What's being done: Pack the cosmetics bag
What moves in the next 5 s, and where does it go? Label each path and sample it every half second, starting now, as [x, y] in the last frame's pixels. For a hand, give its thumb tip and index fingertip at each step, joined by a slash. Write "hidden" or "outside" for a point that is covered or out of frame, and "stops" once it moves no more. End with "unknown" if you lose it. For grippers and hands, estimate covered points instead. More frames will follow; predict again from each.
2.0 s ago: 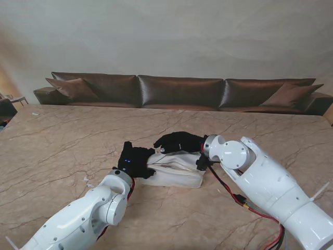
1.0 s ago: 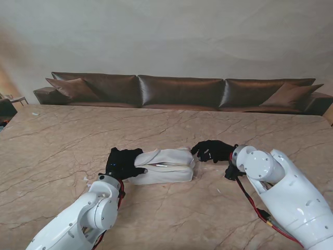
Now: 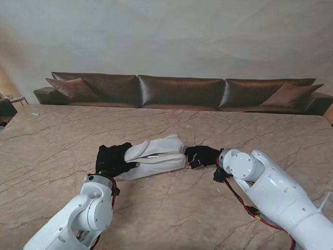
white zippered cosmetics bag: [152, 158] [153, 158] [153, 159] [153, 159] [153, 160] [154, 161] [155, 162] [157, 160] [160, 160] [163, 159] [165, 159]
left hand: [139, 165]/[132, 146] [138, 165]/[131, 146] [138, 165]/[131, 146] [138, 166]/[131, 146] [137, 167]/[131, 148] [137, 168]/[131, 148] [139, 168]/[133, 149] [140, 167]/[136, 149] [143, 168]/[142, 151] [146, 169]/[146, 152] [147, 172]/[145, 153]
right hand: [190, 167]/[185, 155] [189, 168]/[185, 157] [187, 170]/[185, 160] [187, 171]/[185, 163] [188, 173]/[186, 166] [189, 174]/[186, 168] [191, 175]/[188, 170] [195, 173]/[191, 167] [197, 169]/[194, 163] [198, 162]/[196, 155] [200, 164]/[198, 158]

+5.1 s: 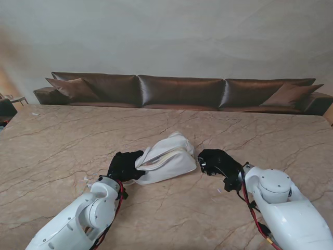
white zippered cosmetics bag: [165, 159] [169, 159] [170, 160] [171, 162] [173, 165] [176, 166] [176, 166] [176, 165] [177, 164] [179, 166] [180, 169]
left hand: [147, 172]/[145, 153] [154, 171]/[148, 154] [157, 171]/[150, 154] [157, 172]/[153, 155] [160, 176]/[158, 159] [165, 179]/[165, 162] [167, 181]/[166, 164] [165, 180]/[162, 162] [166, 178]/[162, 160] [168, 182]/[168, 164] [170, 186]/[172, 168]
right hand: [201, 165]/[199, 158] [204, 166]/[202, 160] [205, 167]/[203, 161] [204, 165]/[202, 159] [204, 159]/[202, 154] [202, 152]/[200, 146] [197, 149]/[194, 144] [196, 149]/[194, 144] [198, 149]/[197, 144] [196, 150]/[194, 146] [191, 156]/[190, 153]

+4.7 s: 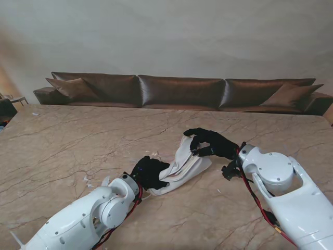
white zippered cosmetics bag: [180, 168] [180, 170] [180, 172] [179, 172] [173, 167] [169, 165] [169, 165] [169, 165] [168, 166] [167, 167] [163, 169]
left hand: [169, 184]/[171, 166] [171, 187]/[173, 169] [171, 190]/[173, 170] [166, 187]/[167, 168] [159, 182]/[157, 163] [156, 181]/[154, 162] [155, 180]/[153, 161] [155, 180]/[153, 161] [155, 180]/[153, 161] [154, 180]/[151, 160] [152, 176]/[147, 157]
right hand: [193, 153]/[192, 150] [189, 159]/[188, 156] [184, 161]/[183, 158] [186, 159]/[185, 155] [195, 153]/[190, 149] [205, 158]/[204, 133] [194, 163]/[194, 132] [185, 165]/[181, 133] [185, 166]/[178, 135] [183, 165]/[180, 139] [180, 164]/[181, 142]

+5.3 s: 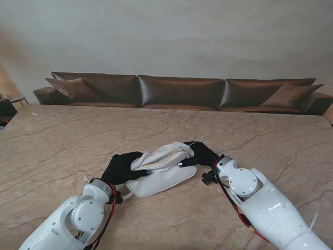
left hand: [151, 172]/[144, 155] [148, 164]/[149, 150] [162, 160]/[166, 145] [171, 158]/[176, 145] [174, 158]/[178, 152] [173, 159]/[176, 157] [173, 163]/[176, 158] [177, 165]/[178, 159] [174, 164]/[177, 159] [169, 166]/[173, 160] [160, 166]/[165, 161]

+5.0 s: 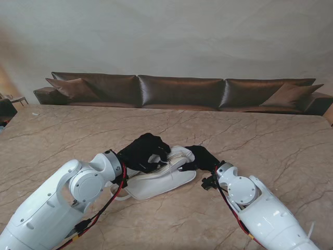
left hand: [160, 166]/[165, 161] [145, 168]/[150, 164] [126, 170]/[131, 167] [120, 172]/[127, 168] [118, 168]/[125, 166] [116, 168]/[123, 169] [116, 175]/[122, 175] [118, 176]/[124, 175] [121, 176]/[126, 174] [123, 174]/[129, 172] [124, 174]/[130, 172]
right hand: [178, 169]/[183, 147] [182, 169]/[187, 149] [186, 170]/[192, 150] [186, 171]/[192, 151] [185, 171]/[192, 151] [185, 172]/[193, 153] [186, 173]/[194, 154] [193, 179]/[195, 154] [203, 176]/[196, 149] [177, 161]/[167, 133] [151, 171]/[140, 141]

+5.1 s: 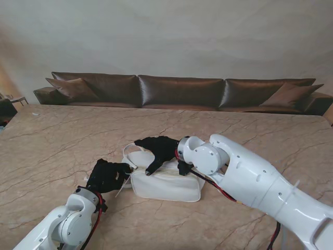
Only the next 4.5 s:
white zippered cosmetics bag: [165, 176] [166, 177] [166, 177] [167, 176] [167, 174] [166, 171] [166, 167] stops
left hand: [124, 174]/[130, 172] [126, 175]/[131, 172] [126, 175]/[132, 172] [127, 173]/[133, 170] [126, 169]/[133, 165] [122, 168]/[130, 165] [118, 171]/[126, 169] [126, 179]/[131, 175] [128, 182]/[132, 173] [130, 183]/[133, 168]
right hand: [146, 173]/[135, 143] [144, 181]/[130, 153] [145, 176]/[132, 159] [145, 170]/[137, 157] [148, 164]/[142, 150] [151, 158]/[147, 143] [156, 148]/[155, 133] [158, 147]/[158, 132] stops

